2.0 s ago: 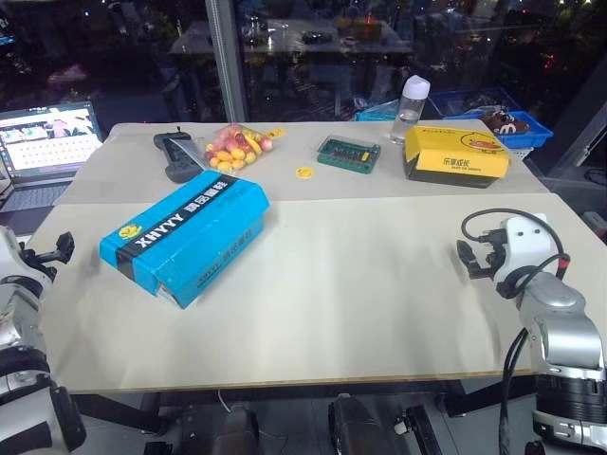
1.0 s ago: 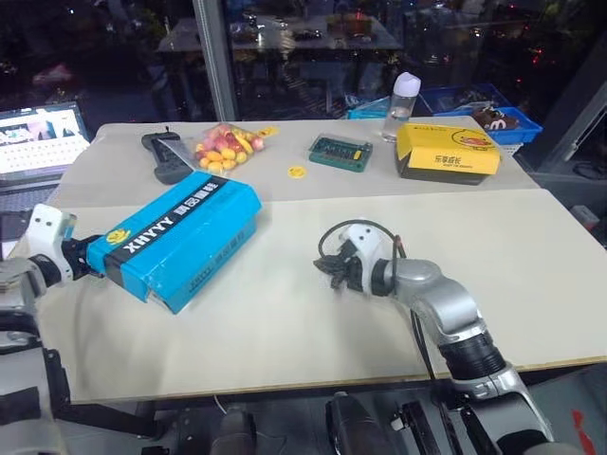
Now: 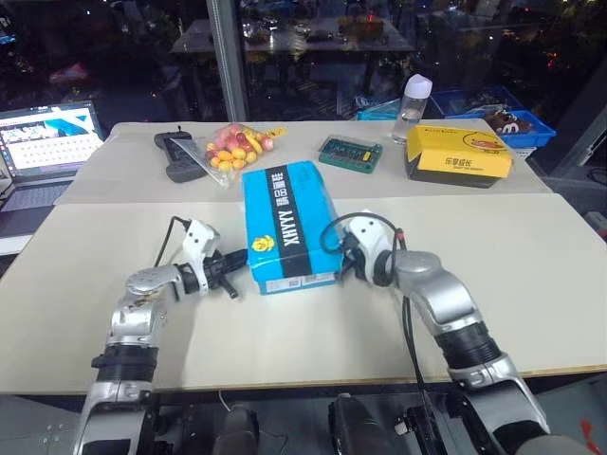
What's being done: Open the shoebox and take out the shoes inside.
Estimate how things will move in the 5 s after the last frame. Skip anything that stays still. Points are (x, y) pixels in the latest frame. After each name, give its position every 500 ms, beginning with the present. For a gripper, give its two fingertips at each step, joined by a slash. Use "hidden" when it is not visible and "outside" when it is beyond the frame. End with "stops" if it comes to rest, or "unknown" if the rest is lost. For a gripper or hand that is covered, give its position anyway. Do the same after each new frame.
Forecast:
blue shoebox: (291, 227) (304, 260) (303, 269) (303, 267) (292, 272) (237, 270) (208, 272) (212, 274) (226, 279) (244, 282) (226, 285)
left gripper: (252, 250)/(252, 254) (255, 272)/(255, 276) (228, 303)/(228, 307) (199, 339)/(199, 343) (202, 348)/(202, 352) (230, 361)/(230, 364) (212, 349)/(212, 353) (146, 314)/(146, 318) (108, 284)/(109, 288) (81, 263)/(82, 266) (88, 258)/(89, 262)
right gripper: (331, 251)/(334, 247) (349, 286)/(351, 282) (352, 293)/(354, 289) (347, 289)/(348, 285) (334, 279)/(334, 275) (208, 182)/(209, 178) (118, 166)/(119, 162) (115, 139)/(116, 135) (124, 100)/(126, 95) (252, 136)/(254, 132) (330, 289)/(331, 285)

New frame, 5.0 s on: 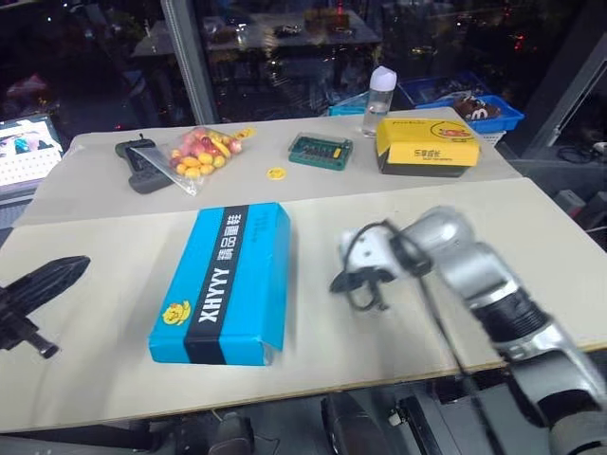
blue shoebox: (226, 285) (237, 282) (180, 277) (203, 292) (206, 290) (203, 287) (205, 281) (203, 280) (202, 282) (204, 283) (207, 284)
cream patterned shoe: hidden hidden (249, 277) (257, 281) (262, 280) (258, 278) (260, 272) (258, 272) (258, 275) (260, 277) (263, 279)
left gripper: (88, 258)/(89, 262) (35, 296)/(36, 300) (34, 301)/(35, 305) outside (114, 246)/(114, 249) (148, 238)/(148, 241) (151, 251)/(153, 258) (144, 247)/(151, 274) (138, 245)/(150, 285) (142, 243)/(153, 284) (146, 242)/(156, 282)
right gripper: (330, 289)/(331, 285) (292, 264)/(293, 261) (72, 82)/(74, 77) (167, 162)/(168, 158) (228, 198)/(229, 194) (282, 230)/(285, 217) (269, 261)/(278, 215) (250, 260)/(258, 215) (232, 263)/(241, 218) (230, 279)/(238, 237) (229, 296)/(234, 256)

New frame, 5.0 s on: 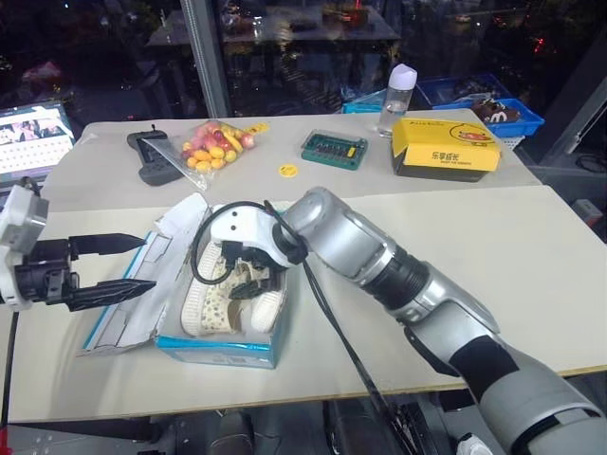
blue shoebox: (207, 284) (218, 294) (219, 293) (226, 287) (240, 274) (247, 263) (241, 261) (249, 267) (255, 266) (259, 265) (260, 265)
cream patterned shoe: (211, 285) (223, 297) (226, 284) (231, 276) (238, 255) (237, 237) (223, 221) (230, 206) (377, 154) (416, 190) (431, 205)
cream patterned shoe: (263, 279) (271, 289) (270, 285) (278, 281) (291, 268) (292, 255) (289, 245) (298, 231) (410, 185) (442, 223) (456, 242)
left gripper: (146, 242)/(156, 282) (152, 238)/(163, 278) (153, 234)/(164, 275) (152, 228)/(165, 268) (153, 227)/(167, 266) (155, 227)/(168, 266) (156, 228)/(169, 267) (157, 230)/(171, 269) (172, 227)/(183, 266) (182, 223)/(192, 262) (184, 219)/(195, 256)
right gripper: (229, 296)/(234, 256) (235, 306)/(238, 266) (230, 291)/(232, 277) (237, 279)/(240, 271) (248, 256)/(250, 249) (249, 236)/(251, 228) (237, 219)/(240, 211) (243, 203)/(246, 195) (383, 153)/(386, 146) (420, 199)/(424, 193) (439, 215)/(453, 204)

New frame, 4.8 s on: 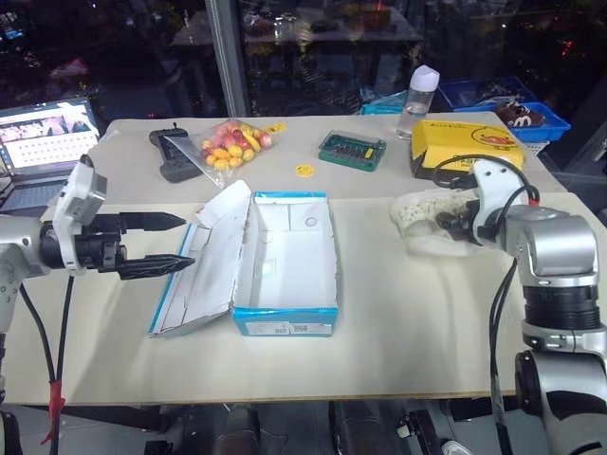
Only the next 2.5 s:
blue shoebox: (260, 264) (261, 265) (263, 265) (266, 264) (270, 261) (272, 260)
cream patterned shoe: (430, 208) (432, 201) (434, 194) (438, 194) stops
cream patterned shoe: (454, 238) (459, 248) (464, 258) stops
left gripper: (186, 222)/(195, 260) (181, 214)/(194, 249) (175, 206)/(193, 239) (152, 217)/(153, 236) (136, 237)/(107, 249) (130, 256)/(83, 264)
right gripper: (434, 219)/(443, 208) (446, 209)/(467, 198) (457, 198)/(491, 188) (450, 246)/(484, 242) (442, 273)/(476, 270) (436, 284)/(470, 283)

